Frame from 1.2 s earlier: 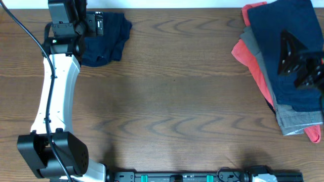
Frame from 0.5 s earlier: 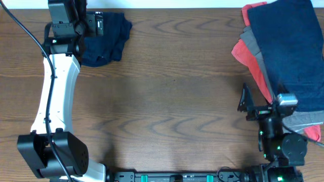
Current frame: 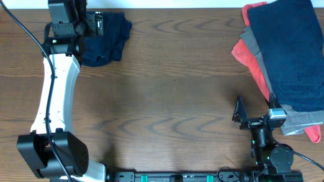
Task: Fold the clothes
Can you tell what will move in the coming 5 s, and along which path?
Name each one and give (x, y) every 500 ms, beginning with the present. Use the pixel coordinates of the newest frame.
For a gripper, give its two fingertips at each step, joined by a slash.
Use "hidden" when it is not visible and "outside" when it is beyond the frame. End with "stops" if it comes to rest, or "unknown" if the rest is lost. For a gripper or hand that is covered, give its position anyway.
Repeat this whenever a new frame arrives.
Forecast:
robot's left gripper: (67, 12)/(96, 15) (67, 12)/(96, 15) (67, 12)/(96, 15) (67, 12)/(96, 15) (68, 13)/(97, 16) (69, 20)/(102, 20) (72, 57)/(104, 56) (81, 87)/(109, 85) (79, 95)/(108, 93) (76, 96)/(106, 95) (82, 98)/(110, 97)
robot's right gripper: (240, 96)/(269, 94) (236, 99)/(264, 97) (234, 102)/(262, 100) stops

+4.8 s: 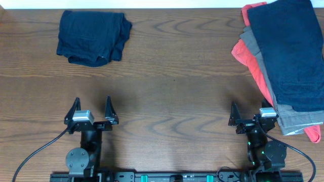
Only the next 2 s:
robot's left gripper: (79, 97)/(108, 96) (83, 99)/(111, 97) (88, 102)/(115, 101) stops

